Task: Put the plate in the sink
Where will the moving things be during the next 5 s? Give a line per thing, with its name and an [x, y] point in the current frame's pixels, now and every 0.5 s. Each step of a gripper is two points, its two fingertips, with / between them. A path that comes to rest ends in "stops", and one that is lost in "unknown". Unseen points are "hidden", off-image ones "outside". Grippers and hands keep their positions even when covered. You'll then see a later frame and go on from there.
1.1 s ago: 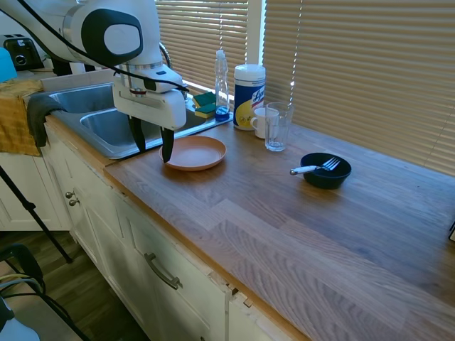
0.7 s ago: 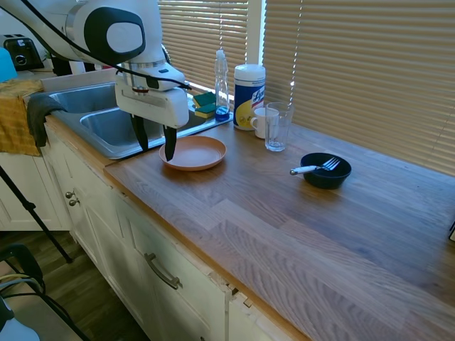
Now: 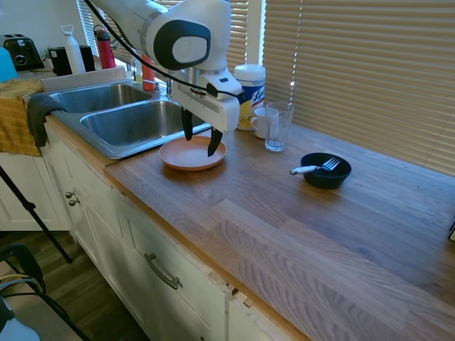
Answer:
orange plate: [193, 153] [193, 153] [193, 153] [192, 152] [189, 151] [186, 150] [184, 147] [161, 119] [143, 107] [142, 117] [149, 140]
gripper: [212, 153]/[192, 139] [221, 166]/[203, 150] [221, 166]/[202, 149] [220, 166]/[201, 149] [214, 162]/[204, 153] [210, 160]/[207, 158] [208, 155]/[208, 155] [188, 118]/[188, 118] [159, 101]/[159, 101] [159, 110]/[159, 110] [166, 133]/[166, 133]

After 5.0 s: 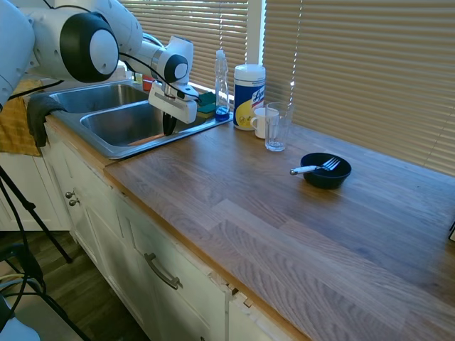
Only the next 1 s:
gripper: [166, 133]/[166, 133] [169, 135]/[168, 135] [170, 125]/[163, 122]

